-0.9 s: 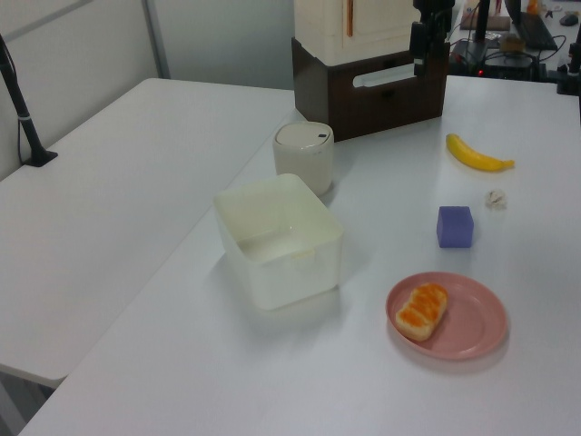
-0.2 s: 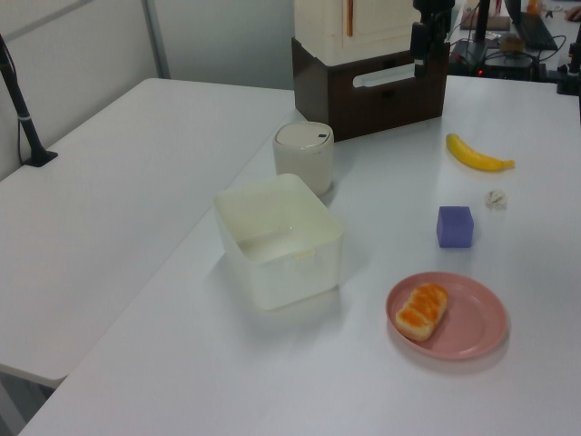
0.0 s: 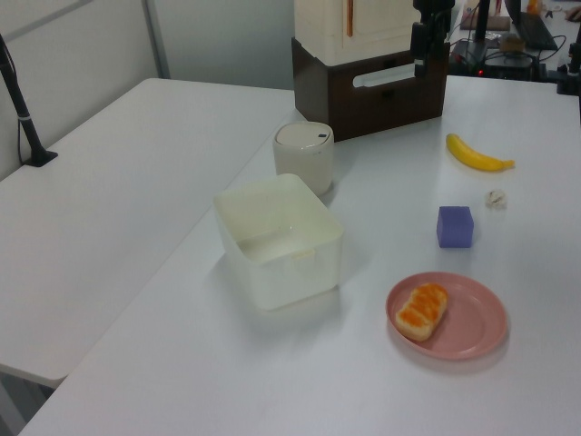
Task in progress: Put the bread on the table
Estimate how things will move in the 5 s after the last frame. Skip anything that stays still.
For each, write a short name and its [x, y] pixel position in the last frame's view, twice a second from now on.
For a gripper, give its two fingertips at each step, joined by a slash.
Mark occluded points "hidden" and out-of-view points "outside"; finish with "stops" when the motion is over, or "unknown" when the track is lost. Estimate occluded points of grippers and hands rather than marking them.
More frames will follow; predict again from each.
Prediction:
bread with orange topping: [422, 312] [422, 312] [422, 312] [422, 312] [422, 312] [422, 312] [422, 312] [422, 313] [421, 304] [416, 241] [413, 173]
gripper: [437, 61]/[422, 77] [436, 66]/[423, 83] [436, 85]/[429, 103] [444, 126]/[455, 150] [457, 194]/[493, 224] [440, 250]/[483, 279] [414, 277]/[456, 305] [423, 287]/[448, 304] [432, 290]/[435, 292] [443, 228]/[446, 230] [427, 158]/[428, 159]

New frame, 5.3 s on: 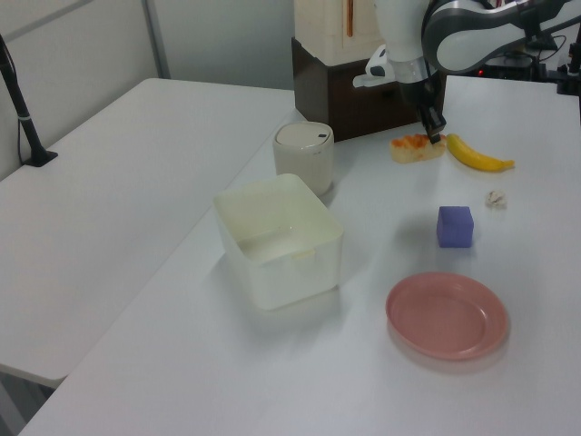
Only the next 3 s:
bread with orange topping: [418, 148] [443, 173] [462, 188] stops
gripper: [435, 141]/[436, 142] [435, 135]/[443, 147] [426, 91]/[427, 114] [446, 54]/[435, 73] [429, 48]/[413, 65] [427, 54]/[412, 72] [429, 61]/[413, 79]

